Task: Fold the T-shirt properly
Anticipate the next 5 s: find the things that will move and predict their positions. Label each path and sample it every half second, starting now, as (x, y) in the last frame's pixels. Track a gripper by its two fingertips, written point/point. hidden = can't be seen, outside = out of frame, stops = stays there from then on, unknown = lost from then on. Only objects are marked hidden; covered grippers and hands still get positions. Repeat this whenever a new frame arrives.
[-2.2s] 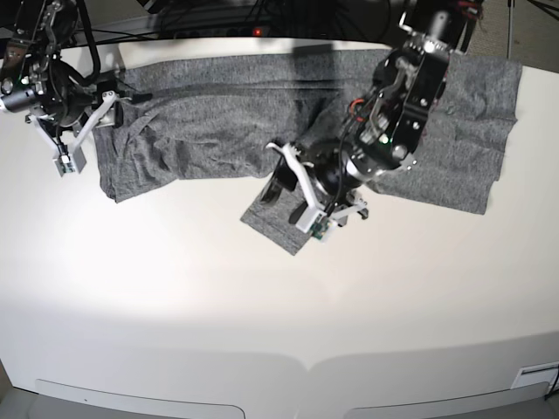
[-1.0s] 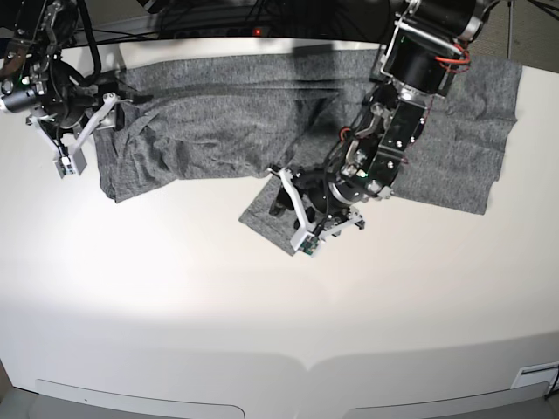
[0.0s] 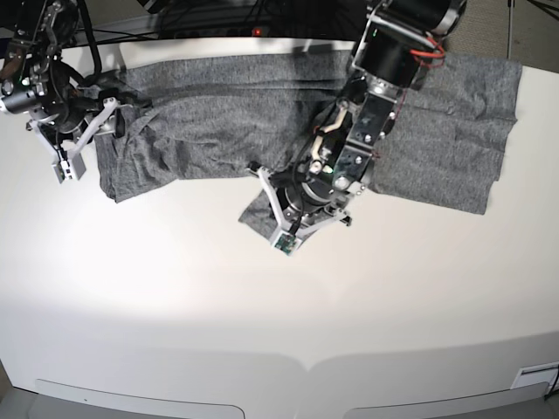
robot's left gripper: (271, 204)/(270, 204) (288, 248)/(287, 248) (405, 201)/(405, 201) (499, 155)/(499, 155) (442, 149)/(425, 139) (427, 157)/(414, 148) (423, 148)/(423, 148) (431, 171)/(430, 171) (498, 162)/(497, 162) (502, 157)/(502, 157) (532, 163)/(516, 158)

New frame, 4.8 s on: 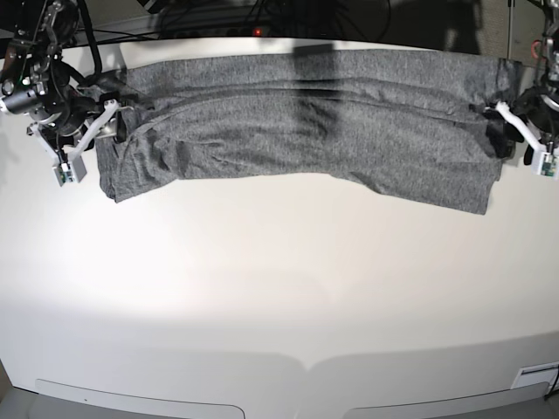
grey T-shirt: (314, 122) (314, 122) (314, 122) (316, 124) (320, 127) (323, 129) (330, 132) (306, 131) (283, 131) (280, 132) (277, 132)
robot's left gripper: (515, 162)/(497, 155) (530, 134)/(518, 132) (500, 123)/(490, 123) (487, 139)/(479, 140) (470, 152)/(469, 152) (509, 159)/(509, 159) (515, 179)/(514, 179) (398, 159)/(396, 158) (316, 157)/(314, 156) (286, 165)/(263, 153) (341, 171)/(321, 151)

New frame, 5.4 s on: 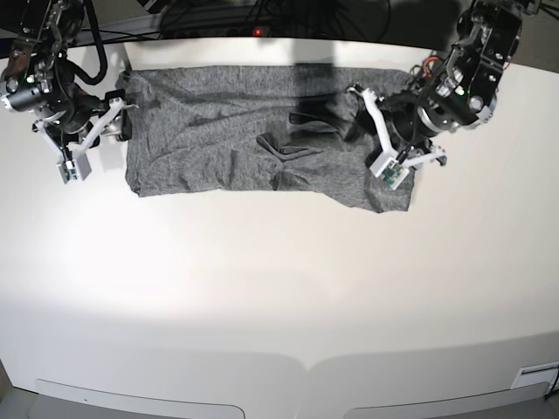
robot's left gripper: (362, 153)/(343, 136) (335, 140)/(334, 139) (305, 97)/(304, 96) (279, 94)/(261, 75) (334, 149)/(329, 146) (347, 161)/(329, 151) (360, 157)/(343, 149) (329, 179)/(328, 179) (284, 211)/(283, 210) (287, 237)/(270, 230) (337, 181)/(322, 173)

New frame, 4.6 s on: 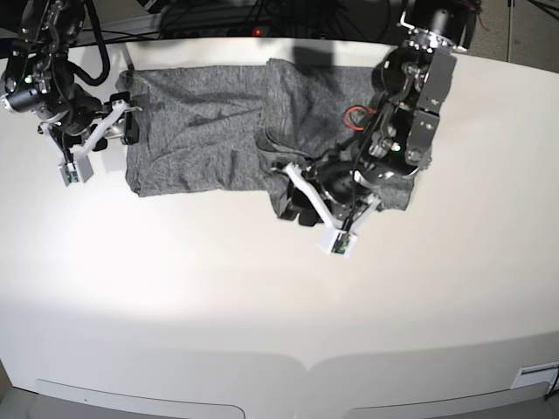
robot's left gripper: (292, 219)/(275, 212) (330, 168)/(322, 163) (314, 166)/(314, 166) (261, 184)/(261, 184) (313, 179)/(313, 179) (274, 160)/(274, 160) (248, 214)/(248, 214) (286, 237)/(286, 236) (415, 196)/(415, 196) (466, 163)/(450, 159) (465, 157)/(449, 152)
robot's right gripper: (136, 152)/(109, 161) (139, 155)/(112, 165) (139, 152)/(112, 161) (139, 152)/(112, 161) (143, 156)/(117, 165) (144, 154)/(118, 163) (143, 149)/(118, 158) (136, 146)/(111, 157) (118, 136)/(97, 141) (144, 127)/(125, 132) (183, 122)/(165, 131)

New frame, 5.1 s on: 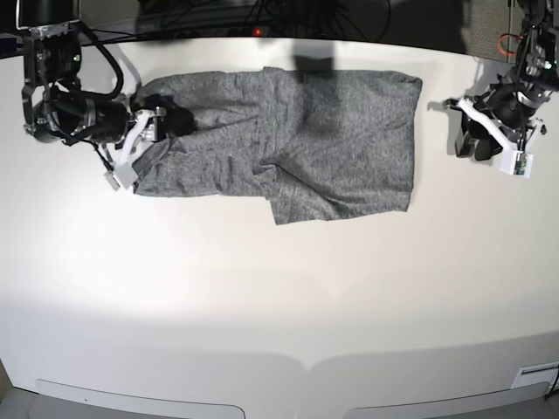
grey T-shirt: (279, 141) (282, 141) (265, 143) (286, 145) (304, 146) stops
robot's left gripper: (466, 157)/(450, 152) (471, 152)/(455, 147) (449, 121)/(435, 116) (385, 102)/(372, 95) (343, 89)/(331, 80) (345, 89)/(332, 81) (396, 106)/(383, 99) (344, 131)/(330, 117) (296, 151)/(281, 136) (315, 149)/(301, 137) (310, 126)/(310, 125)
robot's right gripper: (191, 125)/(173, 134) (177, 141)/(175, 141) (148, 163)/(146, 164) (236, 168)/(234, 169) (334, 160)/(332, 162) (377, 151)/(367, 160) (401, 152)/(375, 179) (225, 195)/(196, 212) (151, 169)/(123, 182) (150, 169)/(122, 182) (152, 175)/(124, 188)

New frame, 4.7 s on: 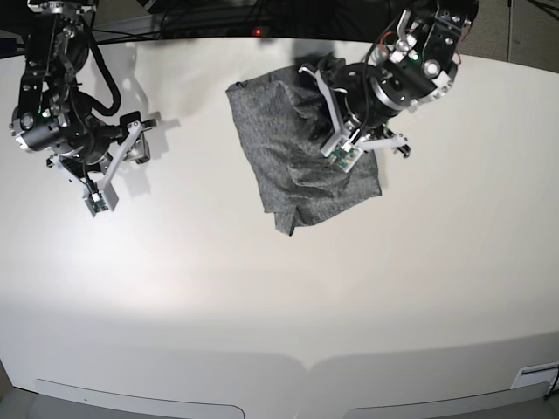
grey T-shirt: (306, 142) (306, 142) (306, 142) (308, 142) (317, 139) (326, 137) (345, 131) (356, 127) stops
robot's left gripper: (315, 142)/(307, 135) (310, 117)/(310, 116) (329, 140)/(310, 125) (316, 129)/(298, 114) (307, 108)/(305, 107) (356, 96)/(355, 95) (439, 115)/(430, 113) (445, 147)/(433, 143) (345, 127)/(336, 117) (342, 138)/(333, 129) (348, 159)/(348, 159)
robot's right gripper: (150, 169)/(122, 182) (153, 178)/(125, 191) (156, 174)/(128, 187) (156, 175)/(128, 188) (156, 175)/(128, 188) (161, 176)/(133, 189) (161, 173)/(133, 186) stops

